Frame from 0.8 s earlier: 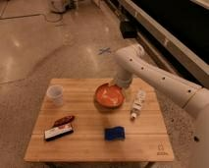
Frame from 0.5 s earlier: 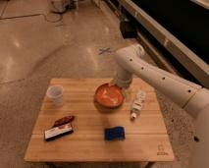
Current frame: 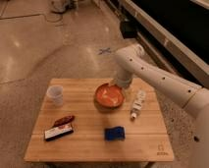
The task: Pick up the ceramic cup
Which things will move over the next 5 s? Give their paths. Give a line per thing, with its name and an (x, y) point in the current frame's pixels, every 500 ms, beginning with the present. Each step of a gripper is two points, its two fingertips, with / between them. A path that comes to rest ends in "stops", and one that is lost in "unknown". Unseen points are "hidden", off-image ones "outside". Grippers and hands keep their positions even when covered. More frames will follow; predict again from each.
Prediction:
robot's right gripper: (124, 103)/(108, 89) (124, 103)/(108, 89) (124, 103)/(108, 89) (123, 101)/(106, 87) (112, 95)/(96, 83) (96, 92)/(78, 83) (83, 93)/(64, 87) (77, 98)/(57, 94) (74, 101)/(54, 97) (71, 101)/(55, 98) (66, 100)/(61, 99)

